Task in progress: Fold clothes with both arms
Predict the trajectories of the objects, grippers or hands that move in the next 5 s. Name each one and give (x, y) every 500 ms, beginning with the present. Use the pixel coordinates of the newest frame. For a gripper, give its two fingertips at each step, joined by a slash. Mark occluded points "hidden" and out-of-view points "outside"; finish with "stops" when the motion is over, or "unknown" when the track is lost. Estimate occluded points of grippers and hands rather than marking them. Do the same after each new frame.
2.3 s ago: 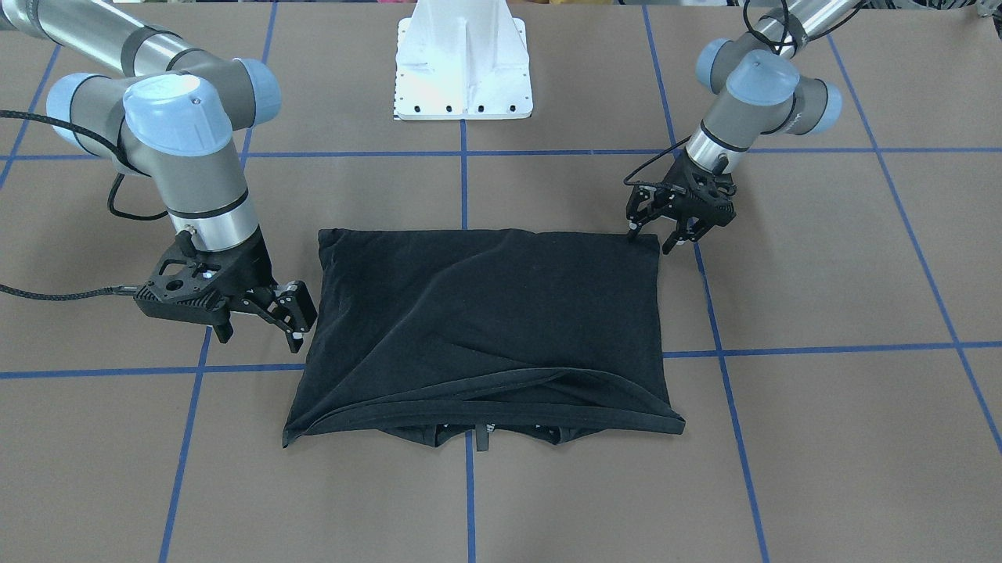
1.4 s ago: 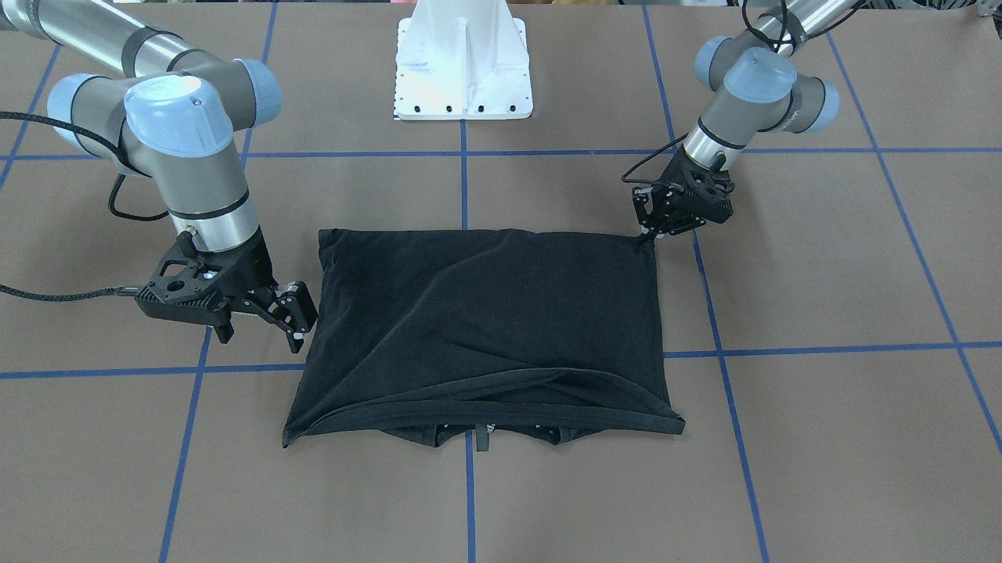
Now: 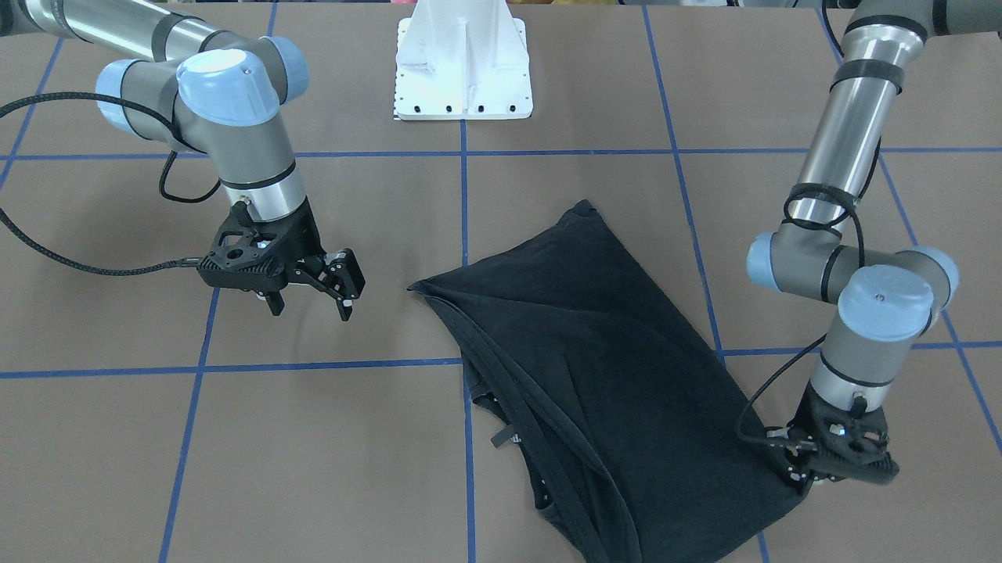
black garment: (607, 394) (612, 398) (615, 400) (615, 400) (615, 400) (615, 400) (615, 400) (615, 400) (622, 399) (586, 377) (555, 357)
robot's left gripper: (800, 483)/(798, 483) (828, 525)/(795, 515) (852, 479)/(783, 450) (854, 465)/(786, 438) stops
robot's right gripper: (346, 317)/(283, 313) (360, 313)/(298, 309) (449, 354)/(388, 344) (504, 376)/(448, 364) (504, 372)/(454, 361) (499, 378)/(455, 369) (501, 376)/(462, 368) (499, 373)/(477, 369) (497, 363)/(495, 363) (477, 299)/(475, 298) (447, 263)/(445, 263)

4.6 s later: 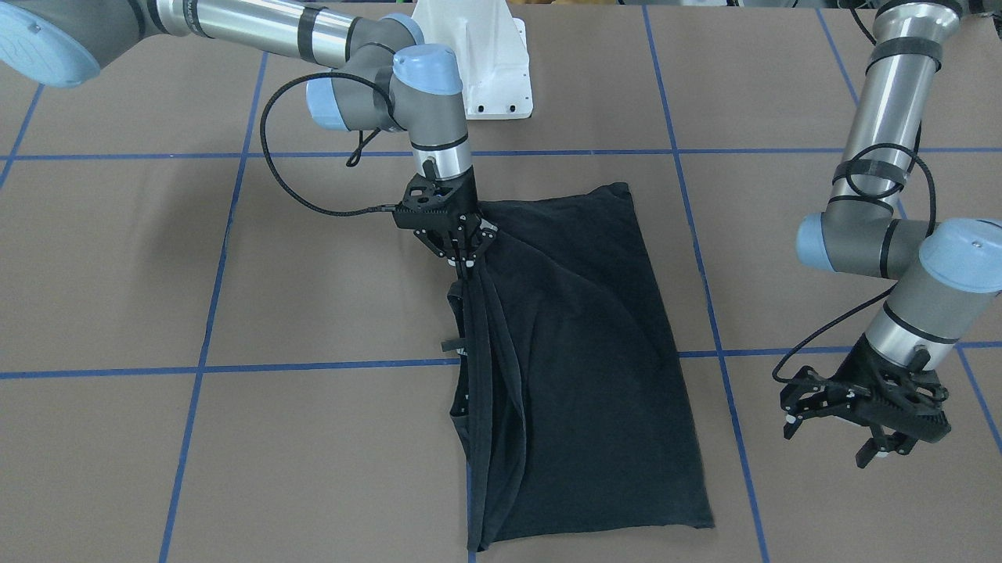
black garment: (573, 369) (553, 356) (545, 350) stops
robot's right gripper: (467, 278)/(465, 278) (443, 264)/(441, 264) (441, 272)/(432, 272) (475, 279)/(421, 274) (514, 329)/(458, 319) (495, 350)/(448, 344) (497, 354)/(456, 348) (482, 350)/(477, 349) (480, 351)/(479, 351) (437, 350)/(437, 350) (437, 343)/(406, 341)

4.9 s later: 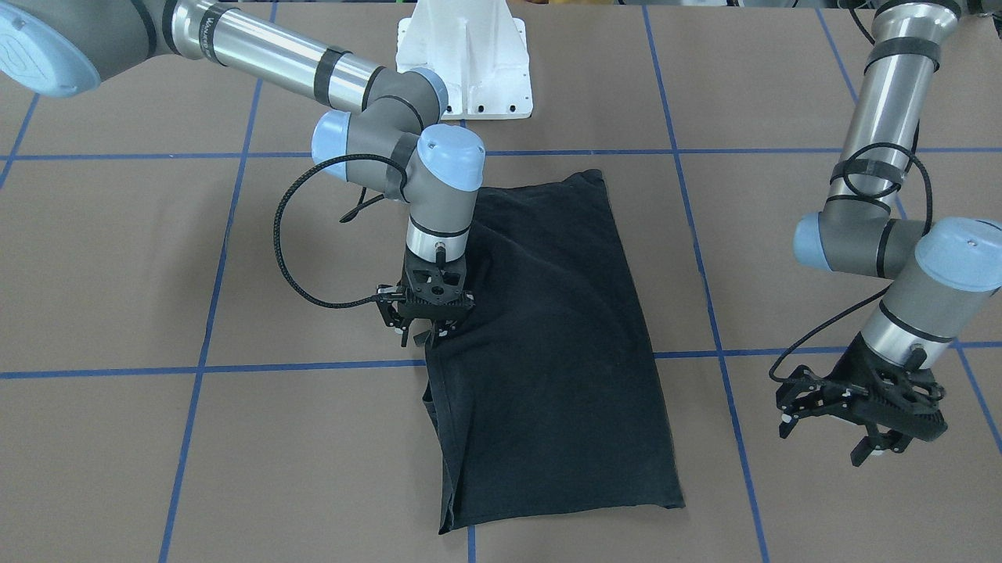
robot's left gripper: (850, 460)/(783, 434) (849, 460)/(783, 434) (849, 460)/(783, 434) (849, 460)/(783, 434) (849, 460)/(783, 434) (848, 459)/(782, 435) (819, 445)/(755, 423) (700, 322)/(651, 301) (622, 214)/(582, 197) (608, 189)/(571, 177) (599, 186)/(568, 177)
robot's right gripper: (432, 345)/(406, 344) (473, 318)/(416, 313) (476, 294)/(435, 288) (461, 284)/(451, 283) (449, 289)/(449, 289) (399, 276)/(398, 276) (414, 268)/(372, 266) (415, 221)/(358, 216) (415, 202)/(360, 199) stops

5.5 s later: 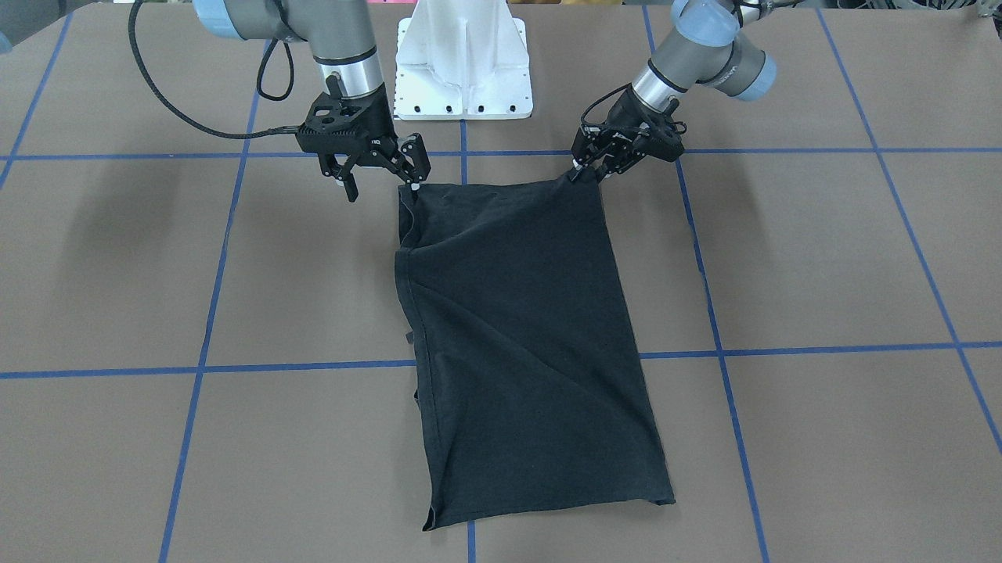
robot's right gripper: (413, 203)/(358, 200) (412, 204)/(358, 201) (419, 205)/(369, 197) (452, 222)/(412, 207) (464, 234)/(427, 217) (466, 229)/(428, 213) (462, 234)/(426, 218) (462, 235)/(428, 219) (460, 236)/(431, 223) (453, 234)/(440, 229) (450, 228)/(448, 227)

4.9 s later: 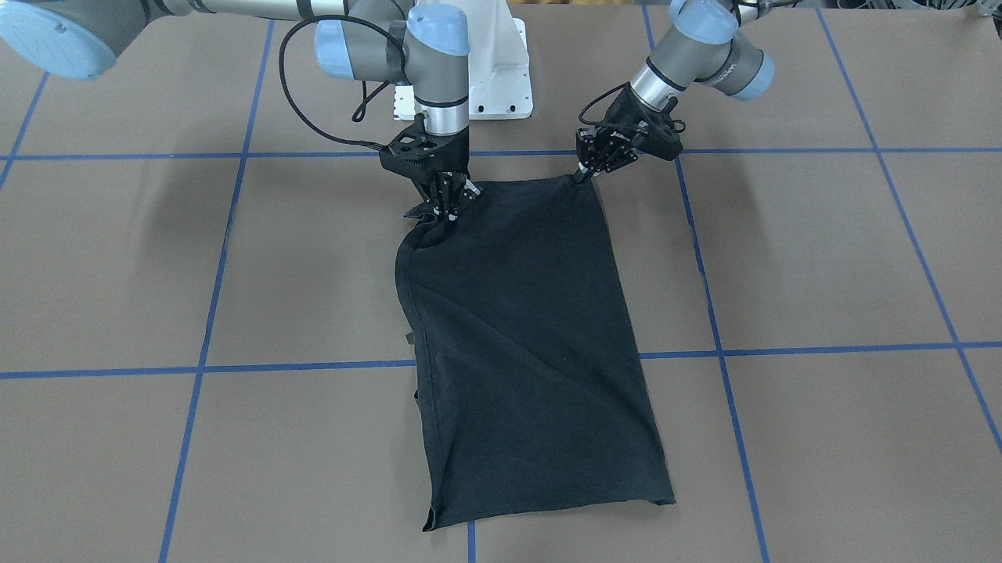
black garment: (526, 349) (521, 328) (510, 289) (485, 219) (483, 226) (485, 256) (487, 280) (487, 297) (487, 309) stops
robot's left gripper: (577, 184)/(576, 184) (568, 171)/(568, 170) (557, 116)/(556, 116) (550, 60)/(549, 59) (543, 81)/(542, 81) (553, 157)/(552, 157) (573, 216)/(572, 216) (575, 284)/(574, 284) (577, 318)/(576, 318) (581, 340)/(580, 340) (590, 341)/(568, 339)
robot's right gripper: (450, 229)/(447, 228) (450, 220)/(448, 219) (435, 156)/(432, 156) (420, 104)/(417, 104) (406, 125)/(403, 125) (419, 176)/(415, 175) (437, 243)/(434, 242) (431, 281)/(428, 279) (440, 318)/(437, 317) (436, 344)/(433, 342) (444, 361)/(427, 353)

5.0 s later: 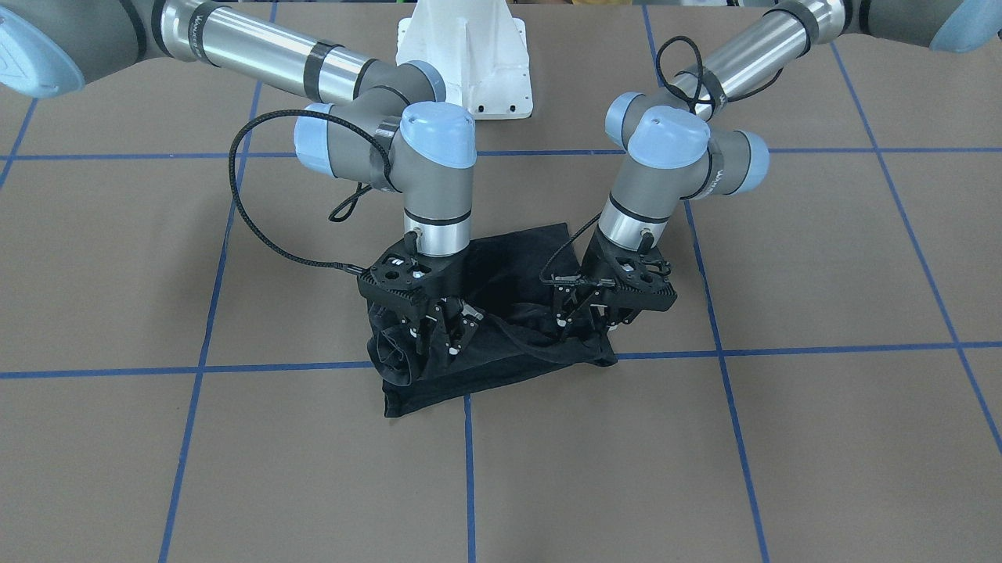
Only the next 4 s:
robot's left gripper: (592, 340)/(565, 337) (642, 332)/(583, 314) (665, 334)/(606, 314) (664, 332)/(605, 311) (664, 329)/(604, 307) (668, 321)/(609, 299) (687, 294)/(627, 275) (798, 261)/(730, 242) (976, 237)/(898, 233)
robot's right gripper: (447, 362)/(427, 352) (489, 329)/(435, 309) (499, 294)/(470, 285) (477, 311)/(477, 311) (478, 382)/(478, 382) (445, 443)/(445, 443) (451, 426)/(431, 419) (338, 361)/(272, 348) (154, 299)/(79, 296)

